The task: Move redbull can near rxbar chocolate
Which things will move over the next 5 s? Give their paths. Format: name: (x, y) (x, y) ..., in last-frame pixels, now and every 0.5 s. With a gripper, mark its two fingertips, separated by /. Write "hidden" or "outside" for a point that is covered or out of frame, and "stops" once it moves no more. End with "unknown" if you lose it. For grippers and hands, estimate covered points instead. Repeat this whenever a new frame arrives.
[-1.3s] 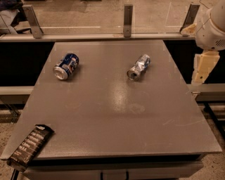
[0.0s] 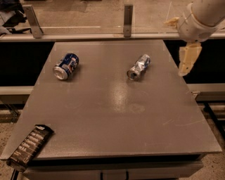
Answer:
robot gripper: (165, 24)/(182, 75) (157, 27)/(176, 76) (149, 31)/(171, 77) (135, 43)/(164, 81) (127, 47)/(159, 82) (123, 49)/(156, 82) (120, 53)/(155, 82) (115, 59)/(155, 80) (115, 63)/(153, 79) (120, 66)/(152, 79) (131, 70)/(150, 77)

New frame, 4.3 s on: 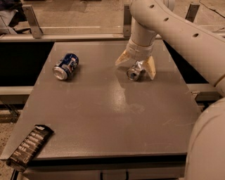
crushed silver Red Bull can: (139, 67) (141, 68) (137, 66) (132, 64) (127, 61) (121, 63) (105, 68) (85, 74) (74, 81) (67, 89) (64, 97)
robot gripper: (116, 64)/(152, 79) (128, 69)/(150, 78) (128, 69)/(142, 74) (122, 66)/(136, 72) (116, 63)/(132, 69) (110, 65)/(127, 70) (93, 71)/(111, 75) (76, 81)/(95, 76) (66, 90)/(86, 81) (61, 98)/(79, 87) (58, 107)/(76, 95)

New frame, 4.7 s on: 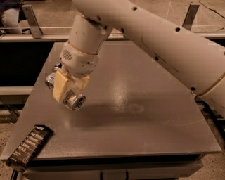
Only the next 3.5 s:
crushed silver Red Bull can: (65, 91) (63, 100) (61, 108) (60, 114) (67, 110) (64, 113) (63, 114) (62, 114)
robot gripper: (59, 101)/(77, 90) (57, 110)/(75, 98) (56, 118)/(72, 106) (53, 125)/(72, 110) (25, 132)/(85, 101) (28, 130)/(87, 101) (40, 115)/(101, 97) (51, 100)/(114, 94)

